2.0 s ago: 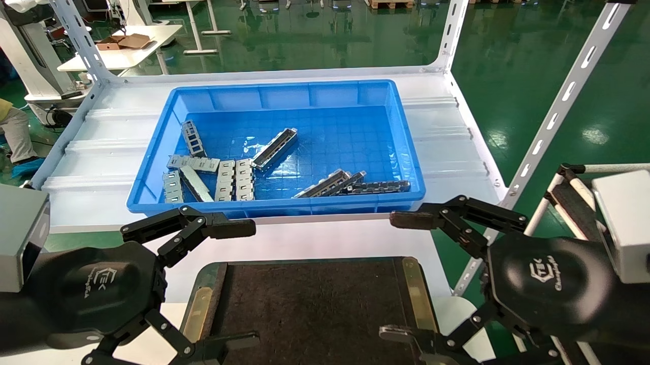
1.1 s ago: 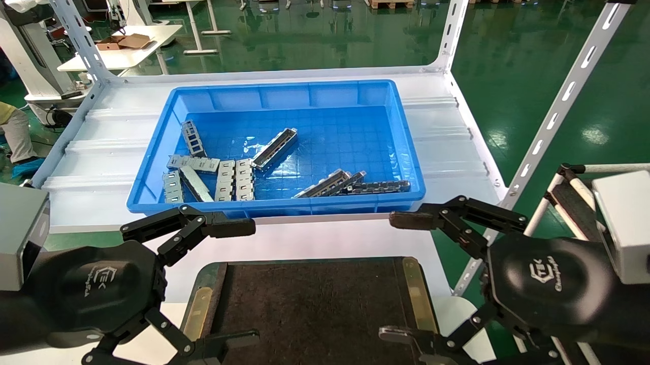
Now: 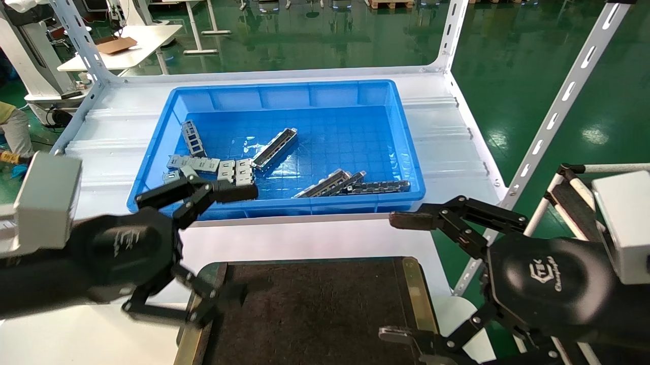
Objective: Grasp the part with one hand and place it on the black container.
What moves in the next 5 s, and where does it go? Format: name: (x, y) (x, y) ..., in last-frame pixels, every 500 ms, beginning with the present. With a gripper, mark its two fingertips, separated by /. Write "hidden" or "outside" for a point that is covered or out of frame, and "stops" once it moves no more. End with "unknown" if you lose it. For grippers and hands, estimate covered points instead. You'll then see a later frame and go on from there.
slotted metal bracket: (274, 148) (274, 148) (274, 148) (274, 148) (274, 148) (274, 148) (275, 149) (281, 140) (302, 143) (331, 159) (354, 225)
left gripper: (257, 192)/(247, 290) (261, 150)/(287, 207) (257, 143)/(287, 188) (254, 136)/(287, 169) (251, 132)/(286, 155) (254, 140)/(285, 159) (261, 146)/(279, 159) (270, 141)/(282, 150) (289, 143)/(300, 155) (314, 157)/(324, 174) (336, 223)/(347, 242)
right gripper: (389, 219)/(379, 333) (389, 220)/(379, 333) (389, 220)/(379, 333) (389, 220)/(379, 333) (388, 220)/(378, 332) (383, 226)/(374, 322) (373, 241)/(366, 299) (367, 257)/(364, 278) (367, 263)/(365, 270) stops

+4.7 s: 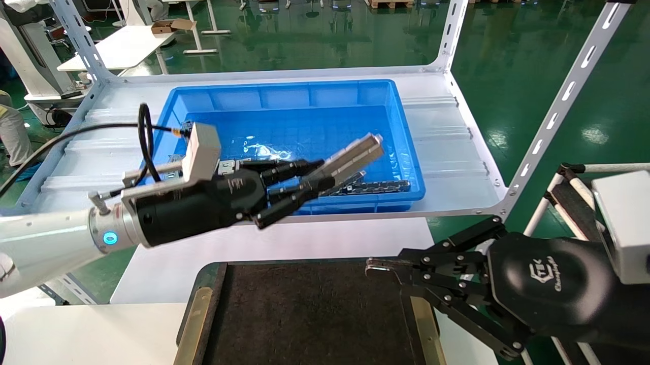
slotted metal bracket: (342, 165) (363, 265) (365, 323) (351, 312) (349, 300) (342, 299) (335, 298) stops
left gripper: (324, 162)/(334, 181) (344, 263)/(355, 283) (350, 324)/(361, 340) (340, 318)/(352, 326) (339, 307)/(352, 312) (333, 307)/(346, 310) (327, 306)/(339, 309) (325, 308)/(339, 310) (321, 307)/(345, 305) (318, 301)/(357, 296) (317, 307)/(355, 318)
right gripper: (367, 263)/(365, 270) (367, 263)/(365, 270) (367, 263)/(365, 270) (367, 263)/(365, 270) (367, 263)/(365, 270) (367, 263)/(365, 270) (367, 263)/(365, 270) (367, 258)/(364, 277) (371, 245)/(364, 294) (380, 229)/(370, 318) (387, 221)/(377, 331)

